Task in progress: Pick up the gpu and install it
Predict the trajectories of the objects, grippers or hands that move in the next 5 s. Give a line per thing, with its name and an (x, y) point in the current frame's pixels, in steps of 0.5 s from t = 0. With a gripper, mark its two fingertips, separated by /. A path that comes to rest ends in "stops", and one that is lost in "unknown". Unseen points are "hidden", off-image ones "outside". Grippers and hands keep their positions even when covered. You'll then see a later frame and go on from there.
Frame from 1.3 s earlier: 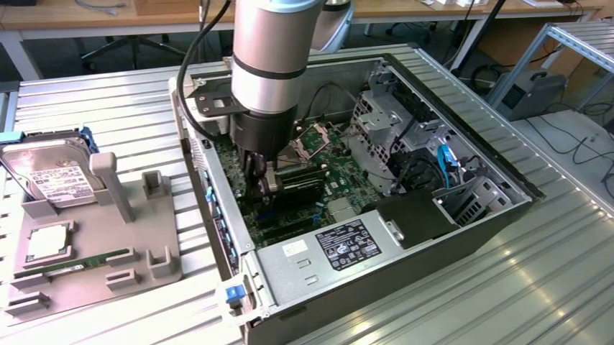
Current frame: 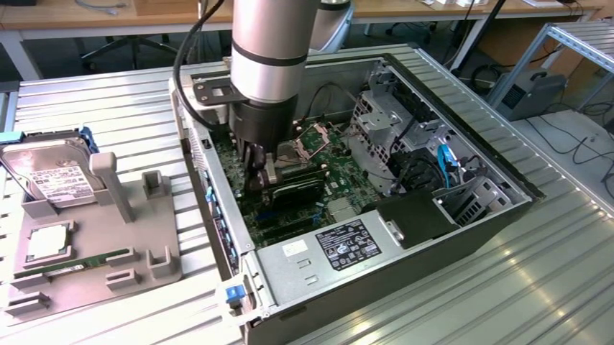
gripper: (252, 193)/(252, 193) (251, 192)/(251, 192) (245, 193)/(245, 194) (242, 194)/(242, 194) (239, 195)/(239, 195) (239, 195)/(239, 195) (238, 195)/(238, 196) stops

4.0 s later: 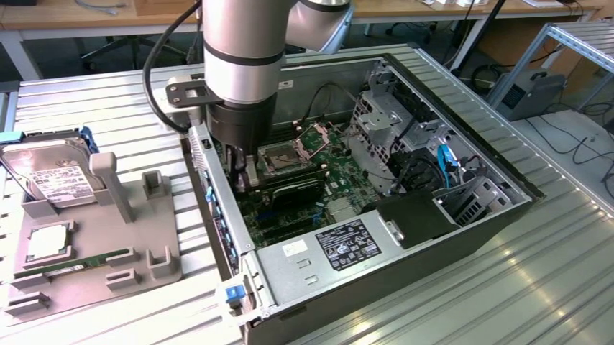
gripper: (236, 196)/(236, 196) (235, 196)/(235, 196) (234, 196)/(234, 197) (237, 196)/(237, 196) (245, 194)/(246, 194) (251, 194)/(251, 194) stops

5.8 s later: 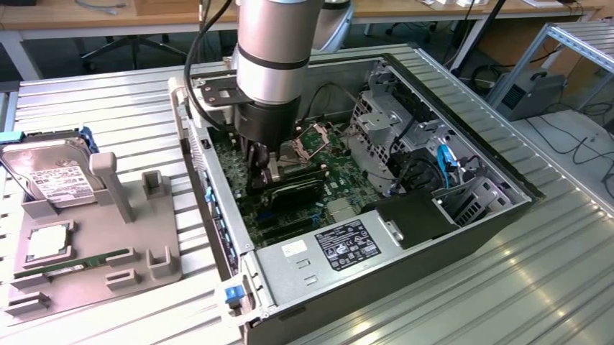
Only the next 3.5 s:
gripper: (256, 192)/(256, 192) (264, 190)/(264, 190) (270, 186)/(270, 186) (276, 182)/(276, 182) (285, 179)/(286, 179) (293, 176)/(294, 176) (300, 173)/(300, 173) (302, 172)/(302, 172)

